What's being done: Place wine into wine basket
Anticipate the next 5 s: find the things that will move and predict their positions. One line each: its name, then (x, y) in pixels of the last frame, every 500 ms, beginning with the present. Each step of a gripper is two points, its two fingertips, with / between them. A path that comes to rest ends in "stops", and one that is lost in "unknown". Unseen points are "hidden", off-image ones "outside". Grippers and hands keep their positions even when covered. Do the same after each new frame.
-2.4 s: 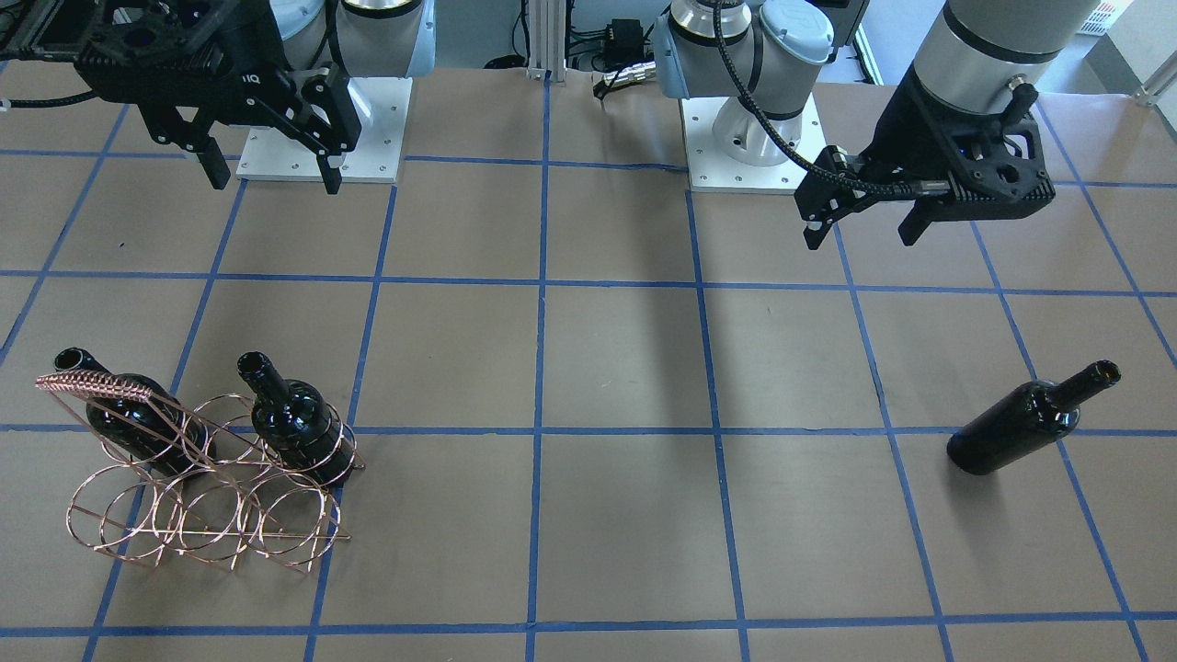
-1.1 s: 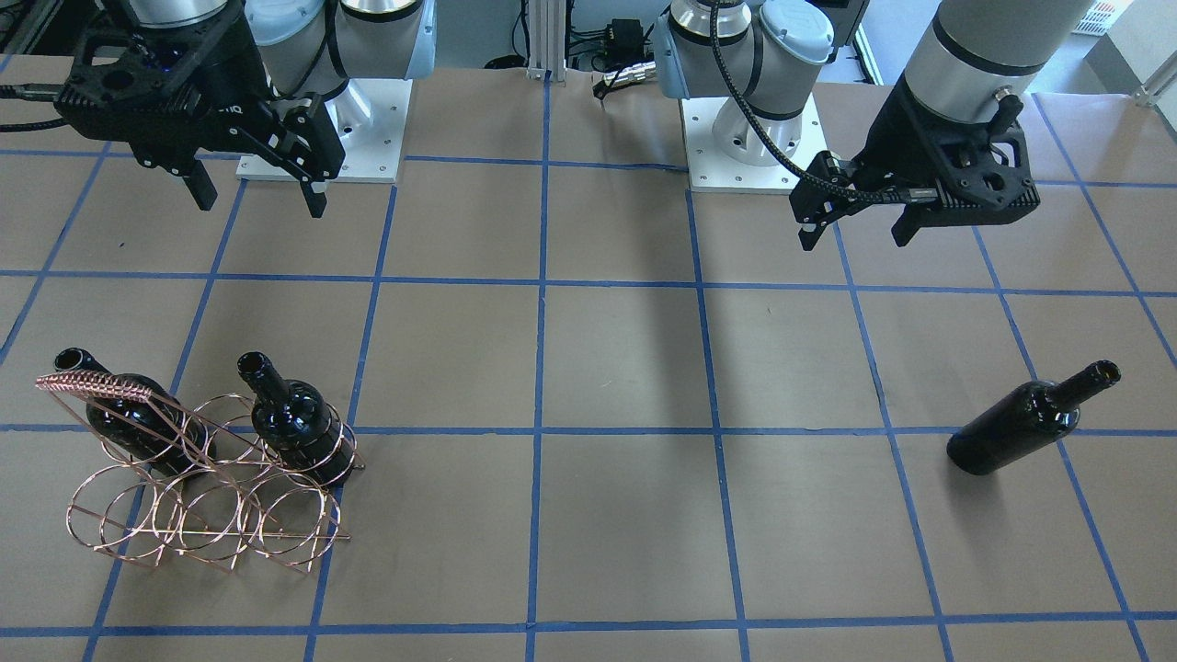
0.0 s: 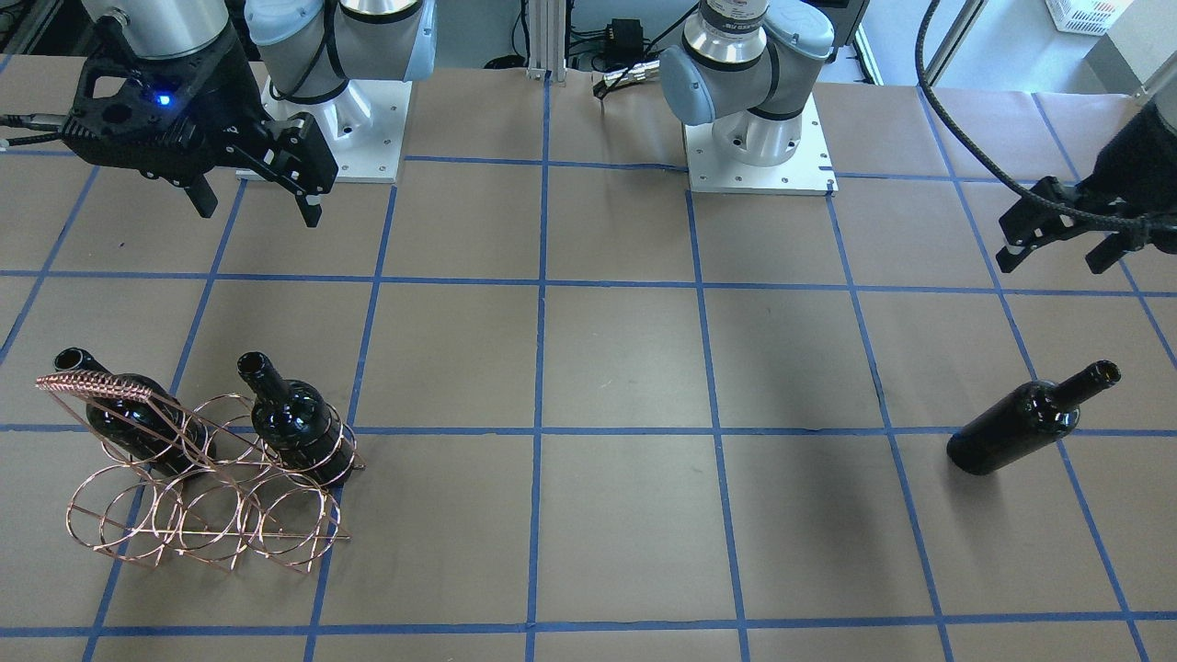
dark wine bottle: (1024, 421) (1024, 421) (1024, 421) (1024, 421) (1024, 421) (1014, 417) (1001, 411) (988, 406) (884, 375) (754, 338) (659, 307)
robot's left gripper: (1092, 270)/(1009, 270) (1149, 324)/(1064, 318) (1145, 370)/(1065, 362) (1121, 390)/(1046, 382) (1104, 397)/(1039, 389) (1081, 404)/(1051, 400) (1084, 401)/(1057, 398) (1058, 384)/(1030, 382) (937, 355)/(907, 354) (764, 311)/(734, 306) (679, 278)/(651, 273)

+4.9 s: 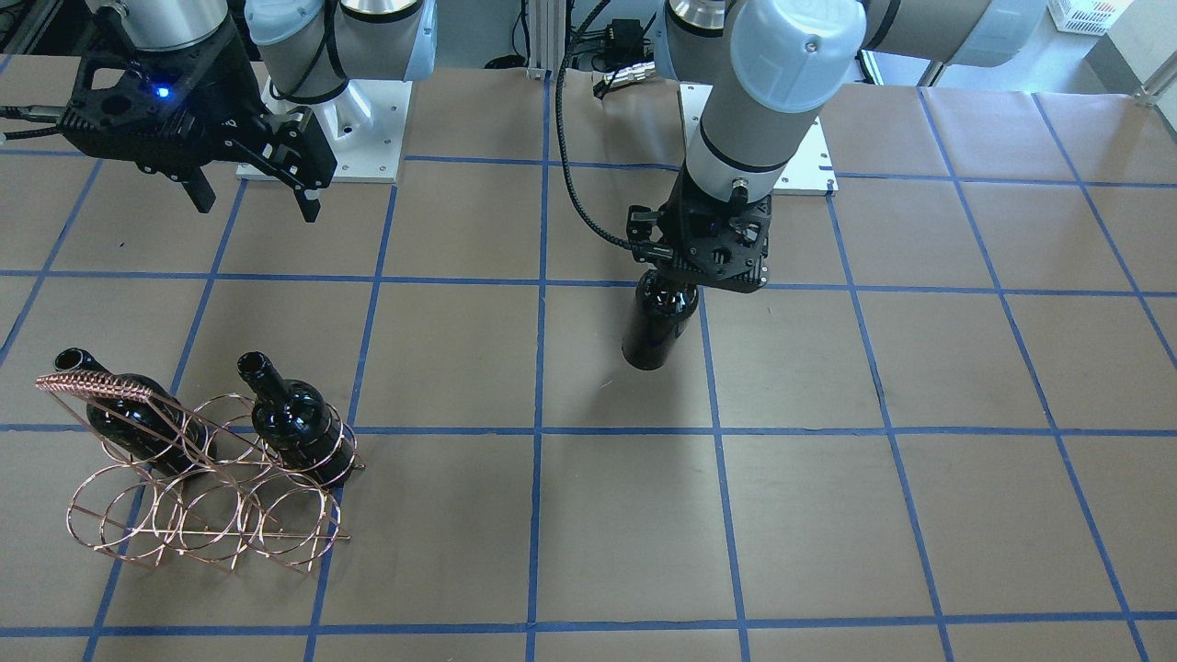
dark wine bottle: (662, 311) (653, 299) (644, 288) (635, 276) (632, 272) stops
robot's left gripper: (690, 284)/(662, 279) (669, 271)/(642, 266) (659, 267)/(633, 261) (657, 264)/(632, 258) (656, 261)/(631, 255) (653, 259)/(627, 253) (679, 255)/(608, 239) (720, 241)/(639, 226) (875, 250)/(786, 251) (949, 240)/(863, 250) (967, 234)/(878, 242)
robot's right gripper: (307, 218)/(209, 207) (308, 218)/(209, 207) (308, 218)/(209, 208) (307, 221)/(209, 210) (308, 224)/(211, 213) (318, 224)/(221, 215) (313, 225)/(216, 216) (319, 226)/(222, 217) (382, 207)/(288, 196) (519, 201)/(437, 179) (621, 222)/(546, 199)

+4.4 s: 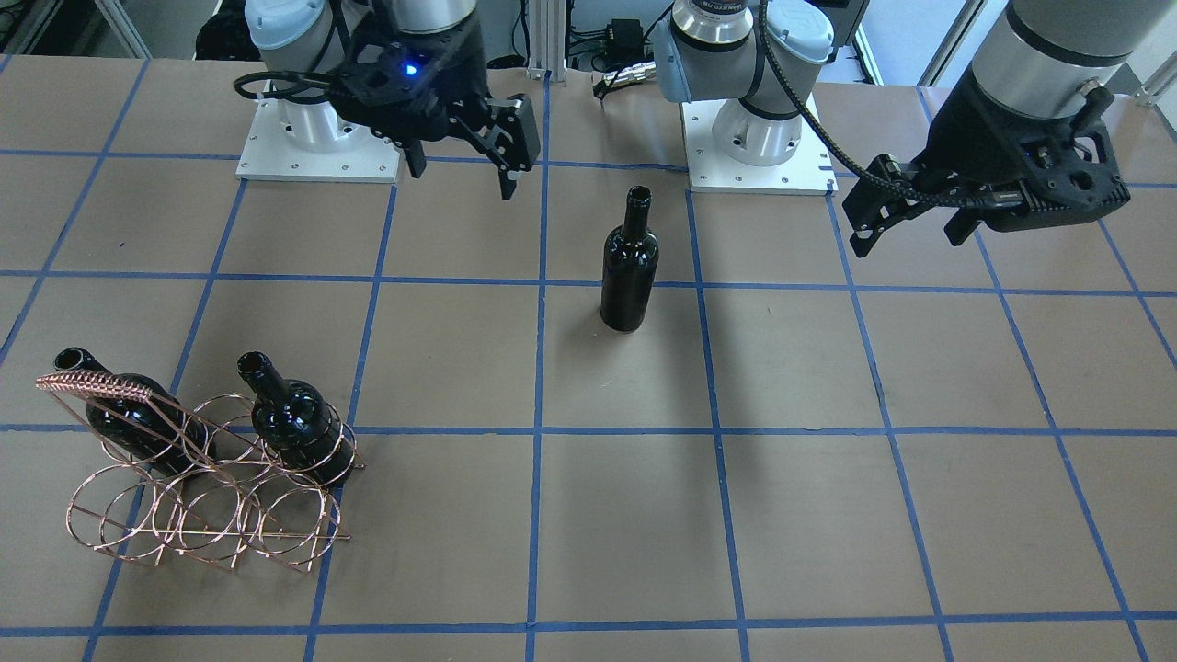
dark wine bottle: (629, 269) (629, 269) (629, 269) (629, 269) (629, 269) (629, 269) (629, 269) (626, 267) (623, 264) (585, 244) (492, 197)
robot's left gripper: (946, 240)/(859, 250) (966, 235)/(877, 244) (975, 226)/(884, 235) (976, 221)/(885, 230) (974, 218)/(883, 227) (969, 218)/(879, 226) (960, 218)/(870, 225) stops
robot's right gripper: (503, 199)/(420, 177) (612, 223)/(536, 200) (659, 215)/(589, 189) (663, 233)/(596, 207) (656, 242)/(601, 220) (647, 239)/(614, 226) (646, 238)/(619, 227) (645, 237)/(622, 228) (646, 236)/(623, 227) (600, 200)/(574, 191) (501, 145)/(471, 137)

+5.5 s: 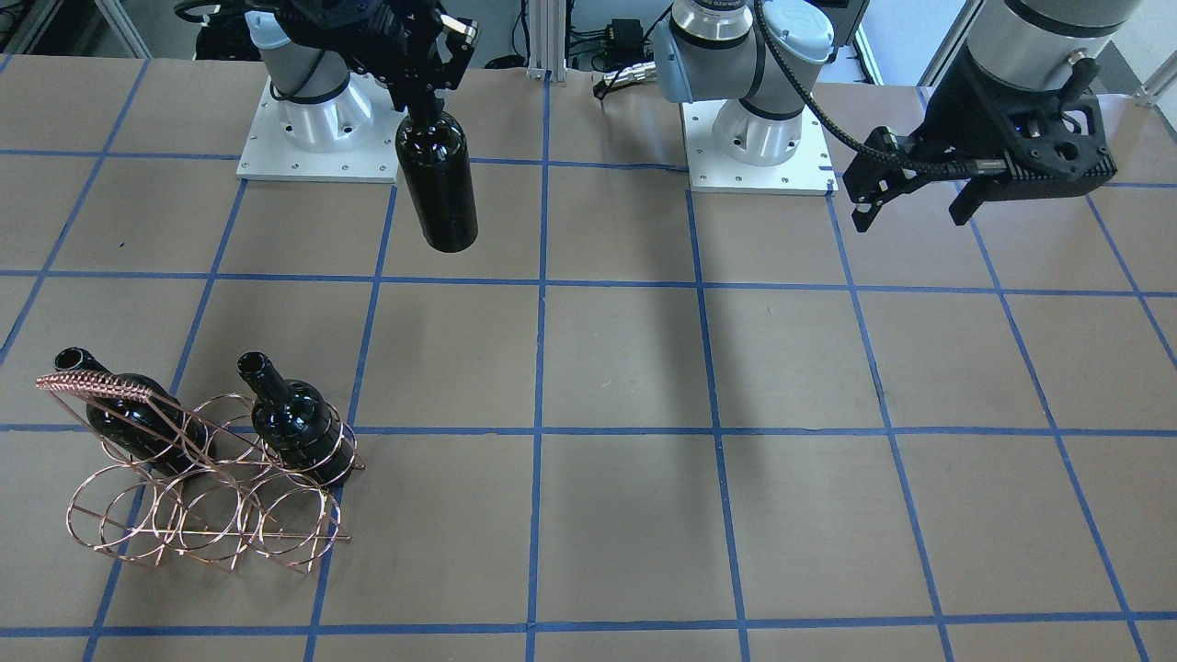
dark wine bottle: (436, 171) (342, 175) (248, 178) (154, 182) (152, 250) (156, 321) (165, 368) (179, 384) (189, 397) stops
robot's left gripper: (950, 220)/(861, 226) (951, 220)/(862, 226) (951, 219)/(862, 226) (952, 219)/(863, 226) (951, 219)/(862, 226) (952, 219)/(863, 226) (917, 220)/(826, 223) (900, 219)/(808, 221) stops
robot's right gripper: (414, 105)/(382, 99) (352, 82)/(318, 75) (244, 73)/(205, 66) (125, 88)/(84, 81) (96, 189)/(55, 184) (106, 290)/(69, 284) (112, 330)/(74, 324) (141, 334)/(104, 328) (144, 351)/(106, 345) (138, 358)/(100, 352) (128, 358)/(91, 352)

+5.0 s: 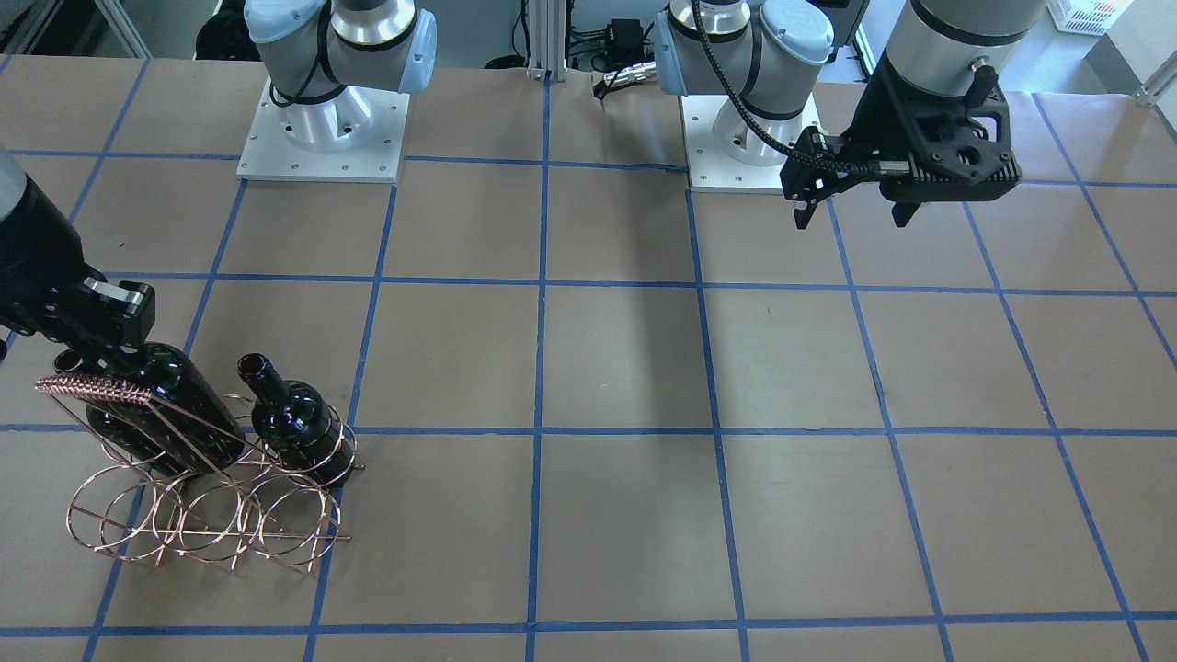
dark wine bottle: (182, 399) (188, 403) (193, 406) (198, 410) (206, 414) stops
robot's right gripper: (129, 358)/(91, 352) (133, 357)/(96, 352) (150, 356)/(114, 351) (151, 377)/(116, 372) (183, 403)/(151, 399) (191, 406)/(152, 402) (193, 361)/(97, 349) (231, 183)/(126, 174) (246, 133)/(143, 124) (319, 158)/(217, 150) (346, 171)/(245, 163)

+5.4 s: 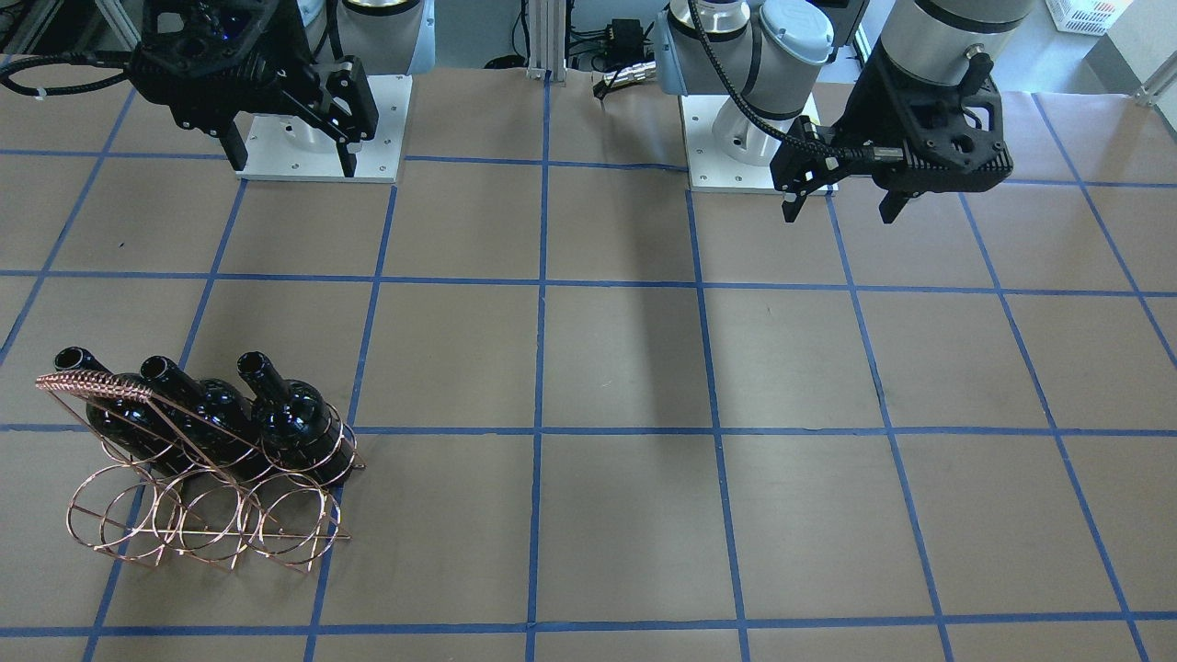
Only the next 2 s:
robot's right gripper: (346, 176)/(243, 167) (345, 179)/(242, 169) (341, 184)/(240, 171) (307, 194)/(205, 180) (294, 195)/(192, 180)

